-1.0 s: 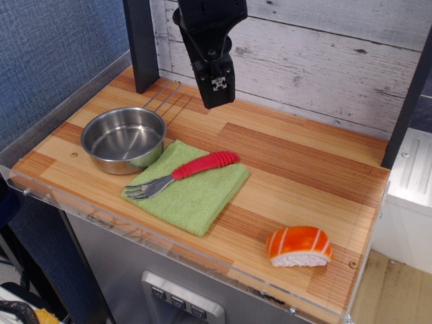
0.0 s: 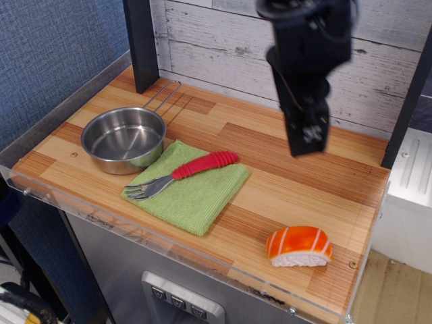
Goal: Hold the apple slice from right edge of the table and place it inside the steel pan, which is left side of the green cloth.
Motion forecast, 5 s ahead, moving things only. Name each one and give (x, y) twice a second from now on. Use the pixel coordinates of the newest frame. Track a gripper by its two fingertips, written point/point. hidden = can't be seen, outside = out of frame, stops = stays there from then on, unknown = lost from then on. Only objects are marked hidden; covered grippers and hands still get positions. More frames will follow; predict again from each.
orange and white salmon sushi toy: (299, 246) (299, 246) (299, 246) (310, 241) (328, 231) (347, 222) (331, 173) (254, 127) (186, 103) (148, 109) (136, 121)
black robot gripper: (307, 154)/(300, 122) (316, 234)/(308, 193) (315, 271)/(307, 227) (321, 267)/(314, 227) (336, 258)/(329, 222) (351, 249)/(344, 217) (335, 200)/(329, 171) (258, 153)/(254, 126) (193, 126)/(190, 102) (156, 128)/(152, 106) (144, 138)/(139, 116)

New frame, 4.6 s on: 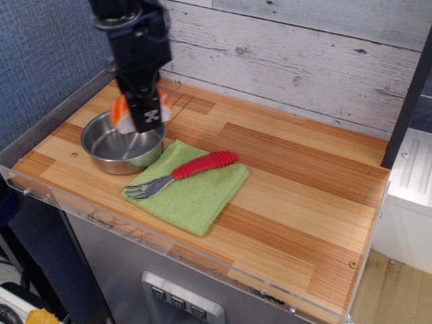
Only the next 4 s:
orange and white salmon sushi toy: (140, 110) (135, 124) (129, 137) (125, 148) (127, 150) stops
black robot gripper: (149, 129)/(144, 107) (143, 140)/(137, 119) (138, 151)/(131, 131) (134, 160)/(125, 141) (137, 161)/(124, 140) (138, 141)/(122, 116) (146, 108)/(133, 82) (163, 83)/(156, 60) (164, 82)/(157, 59)

